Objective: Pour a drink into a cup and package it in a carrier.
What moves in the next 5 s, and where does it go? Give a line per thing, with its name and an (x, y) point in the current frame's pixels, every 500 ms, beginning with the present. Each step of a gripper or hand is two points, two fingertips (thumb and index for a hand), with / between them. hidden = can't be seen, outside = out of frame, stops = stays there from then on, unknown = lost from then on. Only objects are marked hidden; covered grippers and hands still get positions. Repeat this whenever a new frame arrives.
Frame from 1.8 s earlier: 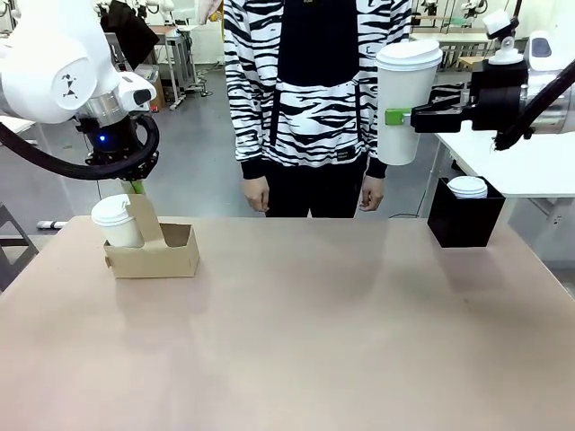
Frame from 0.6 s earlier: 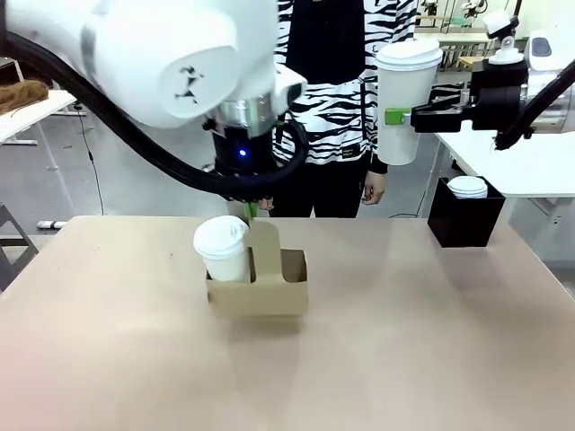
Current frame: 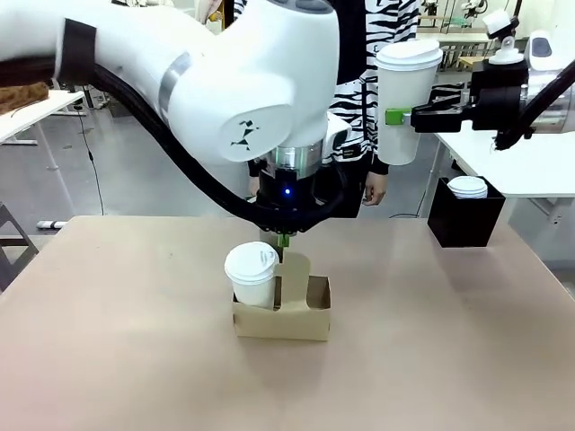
white lidded paper cup: (404, 101) (404, 101) (397, 114) (386, 134) (372, 180) (371, 196) (361, 207) (341, 227) (321, 246) (314, 261) (314, 273)
robot's left gripper: (286, 242)/(285, 242) (291, 244)/(288, 244) (303, 236)/(279, 236) (286, 206)/(230, 200) (171, 203)/(131, 183) (164, 208)/(127, 186) (142, 217)/(114, 192) (115, 231)/(99, 200) (123, 236)/(110, 206) (121, 233)/(107, 202) (121, 233)/(107, 202)
robot's right gripper: (391, 105)/(384, 117) (391, 105)/(384, 117) (391, 105)/(384, 117) (373, 138)/(370, 150) (351, 185)/(358, 204) (350, 196)/(358, 216) (342, 203)/(356, 225) (306, 229)/(320, 251) (298, 248)/(311, 270) (297, 265)/(309, 287) (299, 273)/(315, 297)

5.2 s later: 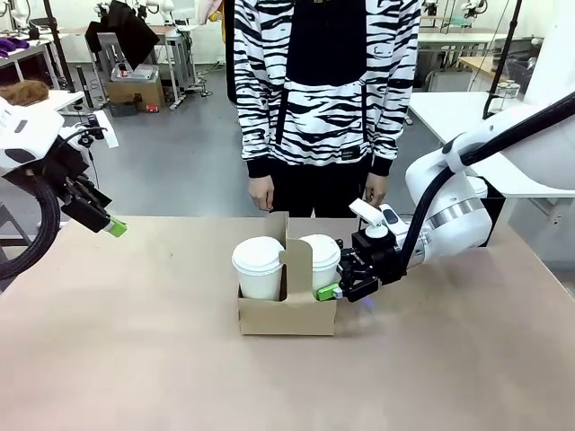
cardboard cup carrier: (287, 294) (287, 295) (287, 296) (287, 296) (287, 296) (287, 296) (287, 296) (305, 252) (371, 159) (430, 116) (469, 115)
white lidded paper cup: (261, 276) (260, 277) (259, 278) (259, 279) (259, 279) (259, 279) (259, 279) (280, 232) (363, 143) (430, 106) (464, 108)
white lidded paper cup: (314, 277) (314, 278) (314, 279) (314, 279) (314, 279) (314, 279) (314, 279) (332, 232) (385, 141) (436, 102) (475, 105)
hand on the left: (270, 206)/(267, 210) (272, 207)/(269, 212) (276, 204)/(272, 208) (280, 201)/(276, 205) (282, 200)/(277, 204) (280, 185)/(275, 192) (287, 215)/(278, 226) (318, 196)/(309, 202) (395, 105)/(387, 109) (457, 68)/(452, 73) (493, 73)/(492, 77)
hand on the right: (367, 200)/(367, 206) (368, 202)/(367, 207) (373, 203)/(372, 207) (378, 203)/(377, 208) (382, 205)/(379, 209) (378, 205)/(375, 210) (364, 195)/(360, 200) outside outside outside outside
robot's right gripper: (300, 271)/(317, 297) (315, 256)/(334, 285) (380, 214)/(391, 236) (488, 200)/(482, 217) (496, 206)/(488, 222) stops

